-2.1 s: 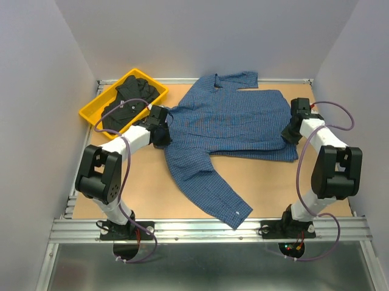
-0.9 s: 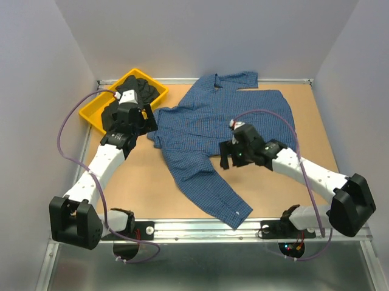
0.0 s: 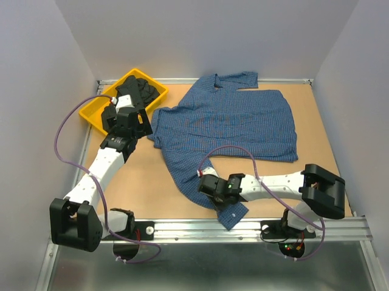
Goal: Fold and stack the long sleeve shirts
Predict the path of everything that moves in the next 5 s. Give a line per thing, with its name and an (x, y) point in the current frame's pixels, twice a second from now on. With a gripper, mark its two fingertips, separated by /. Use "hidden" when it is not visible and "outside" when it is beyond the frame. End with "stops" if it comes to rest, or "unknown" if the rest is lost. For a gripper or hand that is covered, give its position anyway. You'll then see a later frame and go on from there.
blue checked long sleeve shirt: (221, 133) (223, 127) (225, 122) stops
robot's left gripper: (125, 131)/(145, 126) (126, 131)/(146, 126) (127, 131)/(147, 126) (129, 132)/(148, 128) (131, 134)/(150, 129) stops
robot's right gripper: (217, 205)/(221, 202) (219, 155)/(219, 155) (215, 102)/(215, 102) (220, 82)/(220, 82) (217, 87)/(217, 87) (228, 107)/(228, 107) (233, 124)/(237, 119) (225, 130)/(241, 122) (245, 130)/(258, 136) (240, 133)/(247, 141) (238, 134)/(245, 142)

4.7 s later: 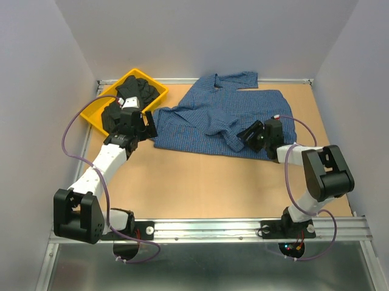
robot's right gripper: (239, 134)/(246, 142) (238, 134)/(244, 140) (243, 138)/(243, 138) (251, 135)/(251, 135) (259, 129)/(259, 129) (262, 126)/(262, 126) (267, 128)/(272, 130) (257, 131)/(268, 135) (246, 138)/(254, 140) (251, 142)/(251, 142) (256, 142)/(256, 142)

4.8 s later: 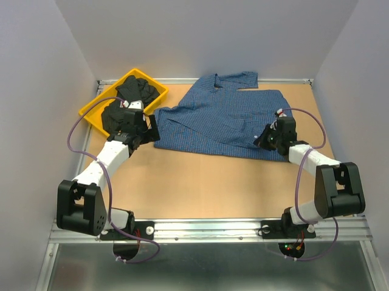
blue checked long sleeve shirt: (226, 121) (226, 121) (226, 121) (226, 121) (226, 121) (227, 120) (221, 133) (219, 138) stops
robot's left gripper: (137, 139)/(156, 135) (137, 139)/(156, 135) (137, 139)/(156, 136) (157, 126)/(175, 122) (188, 118)/(201, 115) (189, 124)/(200, 119) (180, 150)/(191, 144) (176, 153)/(187, 147) (173, 163)/(183, 156) (172, 167)/(180, 160) (163, 165)/(176, 158)
robot's right gripper: (254, 142)/(254, 142) (258, 146)/(258, 146) (258, 139)/(266, 143) (242, 123)/(253, 129) (220, 118)/(229, 125) (237, 126)/(245, 134) (242, 139)/(251, 148) (214, 128)/(224, 132) (182, 135)/(192, 139) (193, 128)/(204, 132) (230, 107)/(244, 112)

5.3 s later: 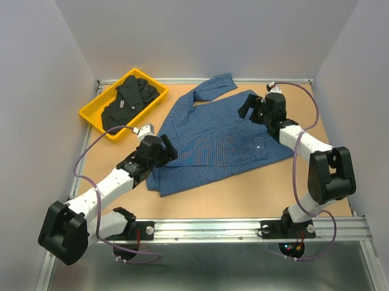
blue checked long sleeve shirt: (218, 140) (218, 140) (219, 142) (219, 142) (221, 142) (219, 142) (218, 142) (218, 142) (222, 150) (227, 158) (227, 159)
robot's left gripper: (160, 158)/(176, 152) (157, 164)/(174, 159) (166, 172)/(182, 167) (171, 180)/(183, 176) (171, 180)/(183, 175) (169, 180)/(182, 175) (174, 155)/(189, 150) (184, 159)/(199, 156) (184, 176)/(199, 174) (161, 136)/(177, 133) (167, 137)/(180, 135)
robot's right gripper: (240, 110)/(256, 115) (252, 148)/(265, 152) (253, 148)/(270, 155) (233, 154)/(246, 160) (233, 170)/(246, 177) (252, 163)/(269, 170) (242, 146)/(257, 150) (242, 157)/(258, 160) (247, 170)/(264, 175) (256, 124)/(270, 128) (263, 116)/(273, 118)

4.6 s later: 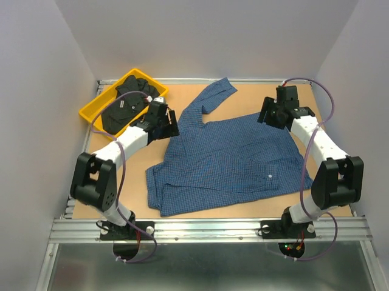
robot's left gripper: (162, 136)/(178, 133) (168, 136)/(180, 135) (174, 136)/(182, 134) (179, 138)/(185, 137) (200, 144)/(209, 146) (173, 133)/(187, 132) (150, 158)/(163, 154) (147, 167)/(159, 161) (152, 167)/(156, 165) (151, 161)/(151, 161) (149, 165)/(149, 165)
robot's right gripper: (259, 120)/(272, 124) (262, 115)/(272, 117) (258, 117)/(267, 119) (258, 116)/(268, 118) (258, 117)/(267, 119) (237, 123)/(245, 123) (195, 122)/(204, 118) (187, 129)/(199, 125) (192, 123)/(193, 123) (185, 120)/(185, 120) (195, 113)/(197, 113)

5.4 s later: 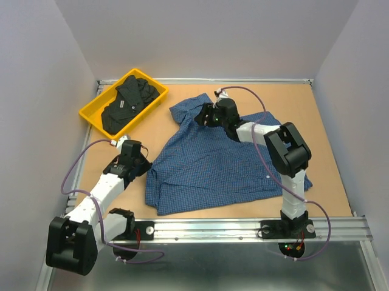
blue checked long sleeve shirt: (226, 161) (227, 161) (227, 161) (232, 162) (237, 164) (235, 164) (235, 164) (232, 163) stops
robot's left gripper: (149, 165)/(149, 165) (149, 165)/(149, 165) (150, 166)/(150, 166) (157, 166)/(157, 166) (163, 172)/(163, 172) (163, 173)/(163, 173) (162, 172)/(162, 172) (150, 173)/(159, 167) (151, 148)/(166, 142) (164, 138)/(175, 136) (164, 137)/(173, 136)
robot's right gripper: (195, 118)/(205, 118) (200, 114)/(209, 112) (210, 128)/(218, 127) (229, 130)/(239, 130) (222, 126)/(233, 122) (179, 135)/(188, 129) (177, 143)/(183, 138) (163, 139)/(171, 132) (182, 110)/(197, 100) (253, 109)/(269, 107) (257, 108)/(273, 108)

